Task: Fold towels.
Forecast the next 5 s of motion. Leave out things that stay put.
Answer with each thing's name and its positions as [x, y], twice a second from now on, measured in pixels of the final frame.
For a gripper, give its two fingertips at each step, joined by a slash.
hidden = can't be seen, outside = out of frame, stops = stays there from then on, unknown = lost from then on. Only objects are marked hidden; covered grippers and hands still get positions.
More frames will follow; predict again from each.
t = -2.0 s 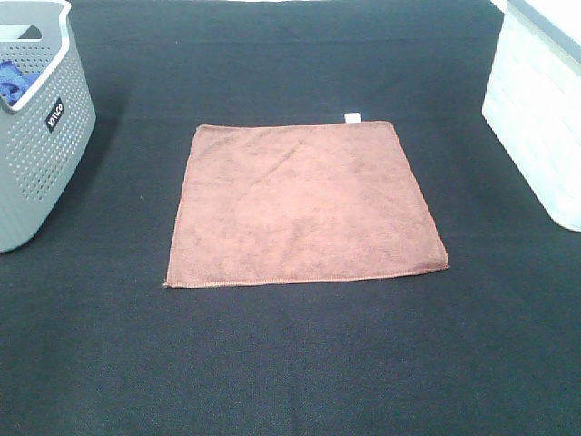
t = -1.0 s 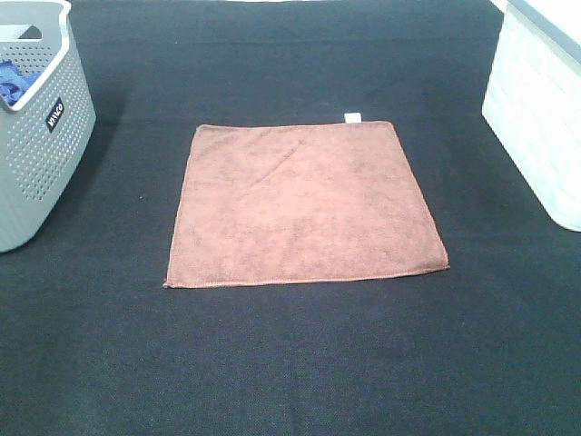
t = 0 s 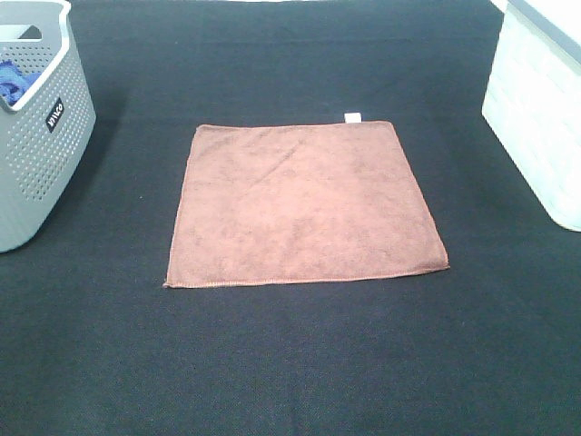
left gripper: outside outside outside outside outside outside [126, 248]/[79, 273] [174, 241]/[132, 267] [209, 240]/[167, 262] [222, 245]/[193, 258] [205, 262]/[193, 264]
right gripper: outside outside outside outside outside [533, 207]/[571, 222] [459, 223]/[523, 243] [426, 217]/[481, 236] [403, 223]/[455, 240] [389, 230]/[423, 238] [396, 239]/[408, 237]

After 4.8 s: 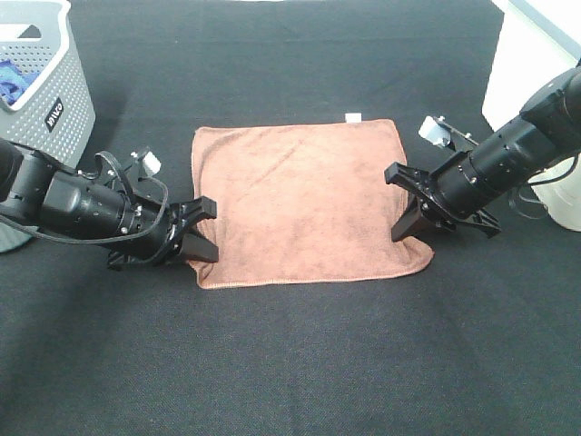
salmon-orange towel: [304, 206] [296, 217] [292, 262] [291, 230] [290, 203] [290, 198] [291, 203] [292, 203] [293, 203] [255, 192] [235, 187]
left gripper: [218, 259]/[205, 261] [185, 267]/[175, 269] [151, 328]/[142, 332] [155, 243]/[146, 248] [169, 179]/[161, 183] [188, 166]/[168, 173] [208, 179]/[170, 191] [204, 194]/[179, 200] [201, 208]/[188, 210] [161, 173]/[152, 176] [159, 142]/[152, 146]
right gripper: [393, 239]/[405, 236] [401, 239]/[412, 238] [427, 310]/[439, 309] [416, 218]/[428, 219] [394, 173]/[405, 173] [379, 164]/[405, 171] [374, 168]/[421, 184] [385, 178]/[435, 193] [396, 188]/[448, 202] stops

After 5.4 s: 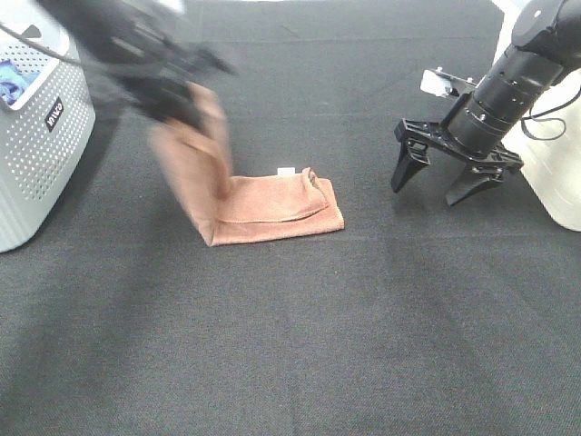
salmon-orange towel: [241, 188] [262, 195] [281, 202] stops
left gripper: [203, 124]/[195, 128] [278, 132]/[254, 143] [344, 137]/[305, 153] [294, 74]/[253, 81] [266, 65]/[226, 71] [258, 66]/[219, 71] [257, 68]/[219, 74] [249, 76]/[211, 78] [226, 86]/[187, 82] [86, 42]/[50, 37] outside
right gripper: [395, 192]/[448, 203] [391, 189]/[445, 203] [383, 180]/[434, 198] [305, 115]/[338, 154] [280, 149]/[310, 183] [282, 169]/[314, 197] [292, 182]/[328, 203] [307, 182]/[347, 201] [339, 174]/[384, 192] [412, 106]/[476, 113] outside

